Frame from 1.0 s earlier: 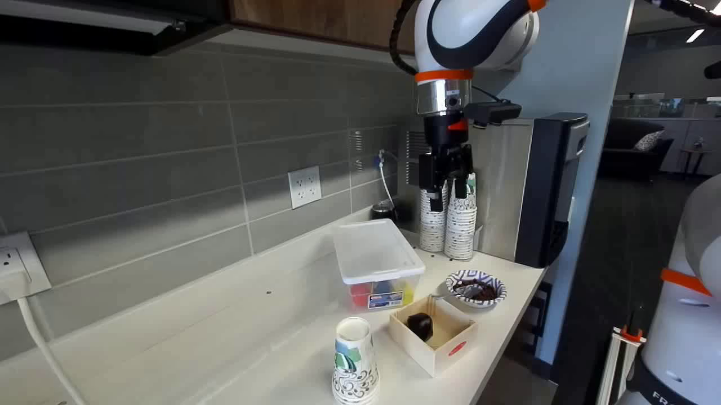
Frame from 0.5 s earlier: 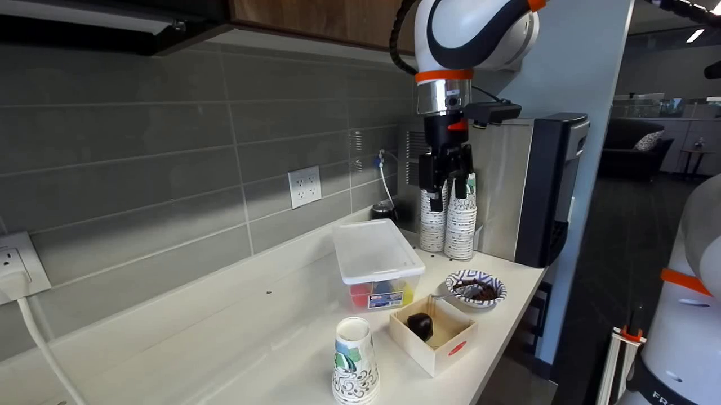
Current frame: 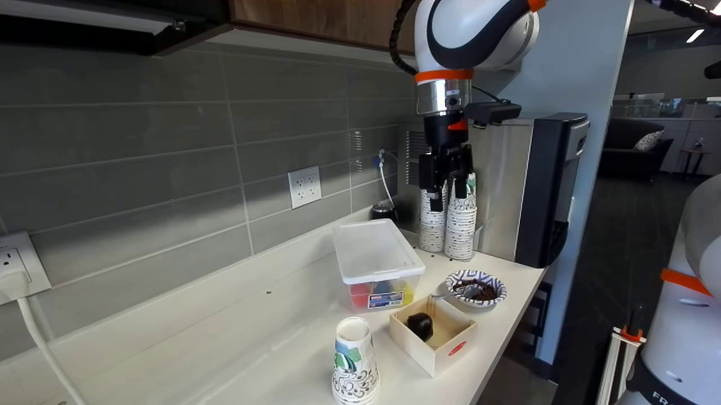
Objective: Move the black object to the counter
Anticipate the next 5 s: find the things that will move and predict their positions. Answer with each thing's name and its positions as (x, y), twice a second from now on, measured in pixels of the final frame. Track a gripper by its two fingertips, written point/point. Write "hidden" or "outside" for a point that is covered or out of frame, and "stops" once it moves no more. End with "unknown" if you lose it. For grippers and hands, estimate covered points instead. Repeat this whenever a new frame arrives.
gripper: (461, 198)/(439, 211) (461, 201)/(439, 214) (464, 231)/(442, 246) (447, 253)/(424, 268) (439, 288)/(416, 307) (439, 307)/(416, 327) (442, 305)/(416, 321) (440, 310)/(413, 324) (439, 319)/(418, 331) (427, 319)/(417, 325) (425, 316)/(417, 322)

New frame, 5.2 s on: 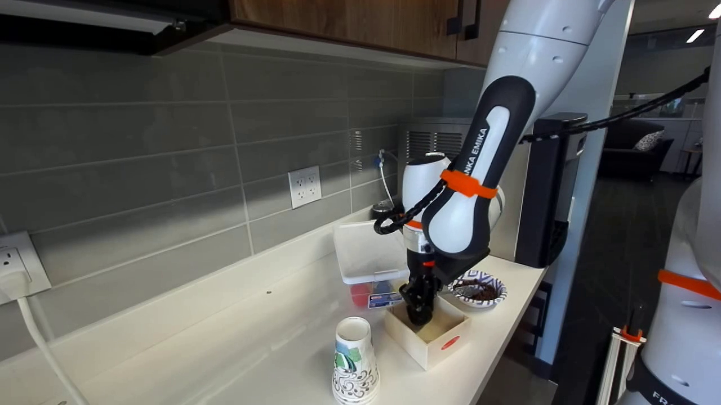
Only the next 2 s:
black round object: (419, 313) (407, 292) (388, 300) (383, 321) (388, 345)
gripper: (428, 310)/(420, 316) (418, 286)/(410, 292) (397, 293)/(389, 300) (387, 308)/(380, 315) (391, 314)/(377, 329)

